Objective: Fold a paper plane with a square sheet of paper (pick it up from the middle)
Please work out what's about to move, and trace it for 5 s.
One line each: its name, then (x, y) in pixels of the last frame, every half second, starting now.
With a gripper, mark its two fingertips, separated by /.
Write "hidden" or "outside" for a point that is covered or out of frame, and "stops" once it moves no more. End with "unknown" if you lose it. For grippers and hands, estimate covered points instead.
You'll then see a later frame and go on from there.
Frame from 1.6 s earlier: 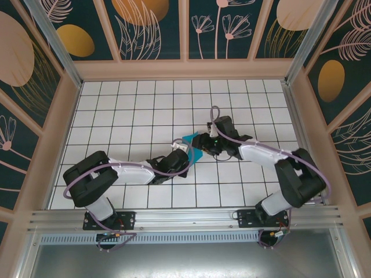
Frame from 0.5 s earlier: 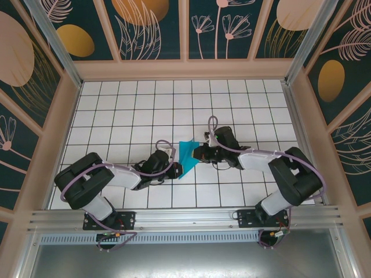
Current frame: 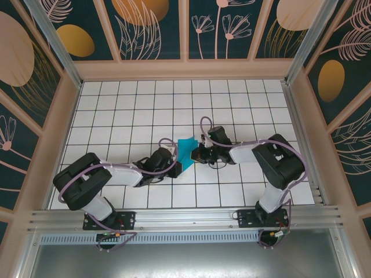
robot's right gripper: (191, 157)/(191, 158) (190, 158)/(191, 158) (190, 158)/(191, 158) (190, 158)/(191, 158) (190, 157)/(191, 157) (184, 153)/(185, 153) (180, 153)/(180, 153) (179, 153)/(179, 153) (178, 153)/(179, 153) (186, 154)/(186, 154) (192, 157)/(193, 157)

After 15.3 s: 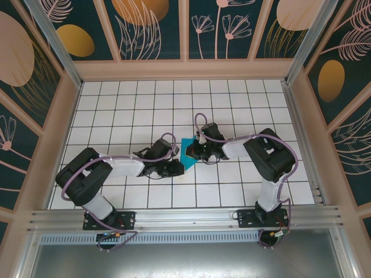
robot's left gripper: (182, 173)/(184, 172) (179, 175)/(180, 174) (176, 165)/(178, 164) (184, 161)/(185, 160) stops
robot's right gripper: (186, 154)/(186, 154) (186, 154)/(186, 154) (186, 154)/(186, 154) (186, 153)/(186, 154) (188, 152)/(189, 152) (186, 150)/(186, 150) (189, 149)/(189, 149) (199, 136)/(199, 136) (195, 132)/(195, 132) (190, 149)/(190, 149) (204, 136)/(205, 136)

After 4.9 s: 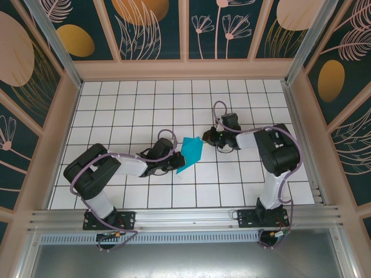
robot's left gripper: (184, 163)/(184, 163) (184, 163)/(184, 163) (184, 163)/(184, 163) (185, 159)/(186, 159) (182, 166)/(183, 165) (180, 166)/(181, 166) (180, 171)/(181, 171) (177, 174)/(177, 174) (182, 164)/(184, 164) (181, 169)/(182, 169) (173, 175)/(174, 175)
robot's right gripper: (202, 138)/(202, 138) (191, 138)/(191, 138) (189, 149)/(190, 149) stops

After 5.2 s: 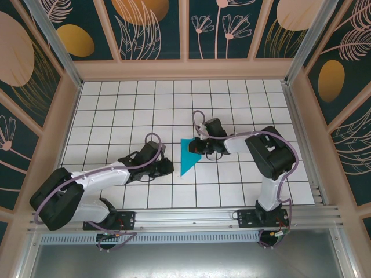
robot's left gripper: (170, 169)/(173, 168) (173, 156)/(178, 155) (173, 152)/(180, 151) (174, 148)/(183, 147) (176, 150)/(185, 149) (177, 152)/(185, 151) stops
robot's right gripper: (189, 149)/(189, 149) (190, 143)/(192, 143) (211, 142)/(215, 143) (209, 149)/(214, 152) (202, 152)/(208, 156) (198, 152)/(204, 155) (195, 151)/(200, 154) (198, 150)/(203, 153) (197, 150)/(202, 153) (195, 150)/(200, 153) (189, 149)/(195, 152)

